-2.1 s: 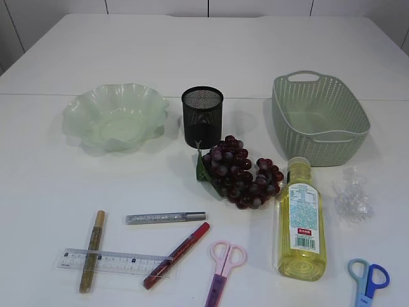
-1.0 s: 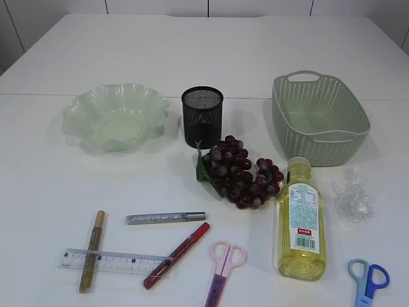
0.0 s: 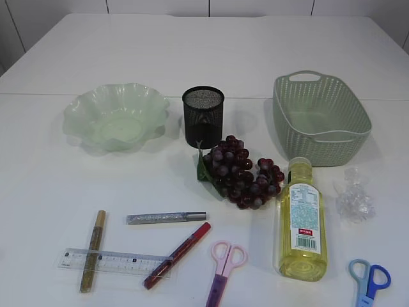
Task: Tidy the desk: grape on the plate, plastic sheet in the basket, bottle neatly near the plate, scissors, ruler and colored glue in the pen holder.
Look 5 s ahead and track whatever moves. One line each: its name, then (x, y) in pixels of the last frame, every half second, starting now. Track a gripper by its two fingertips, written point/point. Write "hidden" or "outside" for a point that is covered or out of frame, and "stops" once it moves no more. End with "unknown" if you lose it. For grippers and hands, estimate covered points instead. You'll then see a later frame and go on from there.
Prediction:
robot's left gripper: outside outside (14, 120)/(55, 104) (109, 96)/(155, 95) (186, 120)/(231, 120) (227, 134)/(269, 133) (218, 141)/(258, 138) (219, 150)/(256, 147) (217, 161)/(254, 157) (220, 172)/(255, 167) (219, 173)/(252, 169)

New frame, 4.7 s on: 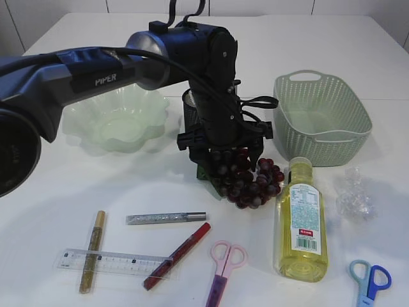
dark red grape bunch: (239, 173) (239, 174) (235, 176) (231, 173) (232, 164) (233, 152) (222, 126) (170, 91) (119, 55) (90, 50) (90, 85)
robot's left gripper: (218, 172)/(253, 167) (220, 180)/(250, 175) (228, 179)/(236, 178) (221, 166)/(227, 166) (232, 166)/(238, 166) (234, 138)/(240, 138) (234, 100)/(241, 99) (197, 29)/(205, 28) (127, 11)/(134, 11) (60, 3)/(68, 4) (83, 58)/(90, 59)

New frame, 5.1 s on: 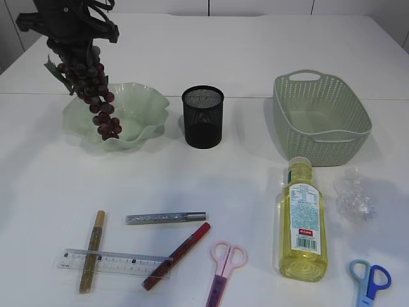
dark red grape bunch: (89, 91) (103, 102) (114, 112) (116, 117) (115, 119) stops
pale green wavy plate: (116, 116) (115, 116) (113, 119) (112, 124) (114, 125) stops
robot's left gripper: (86, 64)/(93, 65) (101, 76)/(108, 77) (110, 96)/(117, 96) (112, 96)/(120, 96) (104, 96)/(118, 96) (100, 96)/(121, 95) (85, 72)/(108, 72) (80, 28)/(104, 26) outside outside outside
robot's right gripper: outside outside outside outside outside outside outside outside (405, 177)/outside (369, 176)/(407, 181) (340, 184)/(374, 183)

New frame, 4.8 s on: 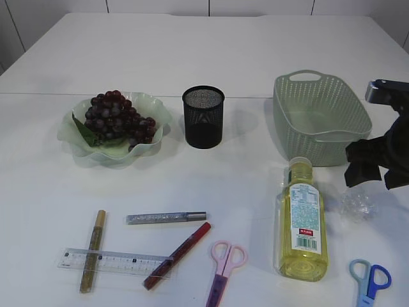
crumpled clear plastic sheet: (356, 199) (356, 200) (356, 202) (359, 204) (361, 207) (371, 202) (391, 165) (390, 81) (365, 54) (338, 69) (326, 100)
robot's right gripper: (345, 183)/(380, 184) (338, 191)/(371, 190) (333, 195)/(366, 193) (334, 200)/(362, 198) (346, 201)/(351, 201) (356, 196)/(358, 196) (381, 169)/(383, 169) (388, 66)/(390, 66) (350, 42)/(352, 42) (323, 61)/(327, 61) (301, 73)/(326, 77)

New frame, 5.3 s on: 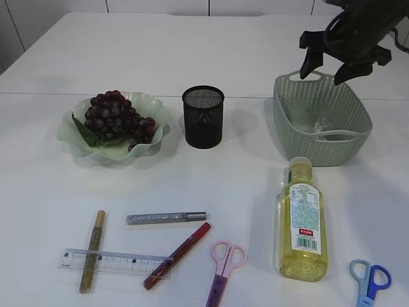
robot's right gripper: (297, 75)/(327, 80) (303, 74)/(336, 78) (313, 57)/(347, 62) (356, 74)/(400, 83) (367, 142)/outside (321, 178)/(376, 186) (295, 193)/(346, 204) (290, 221)/(341, 229) (284, 232)/(331, 235) (278, 237)/(323, 241) (279, 239)/(324, 242)

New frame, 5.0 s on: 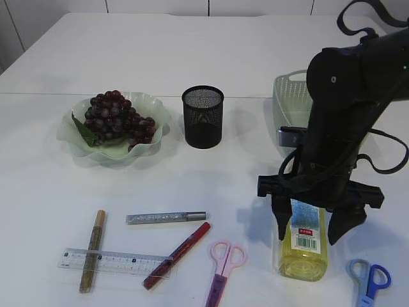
bottle of yellow liquid: (302, 221) (302, 221) (301, 221) (300, 219) (300, 217) (302, 217) (301, 216) (296, 200) (291, 185) (287, 171) (287, 164)
robot's right gripper: (279, 239)/(324, 242) (275, 253)/(321, 258) (276, 253)/(321, 257) (274, 248)/(318, 252) (272, 246)/(319, 249) (276, 253)/(323, 255) (277, 257)/(317, 259) (280, 257)/(314, 258) (278, 255)/(311, 252) (272, 214)/(303, 208) (264, 207)/(290, 193)

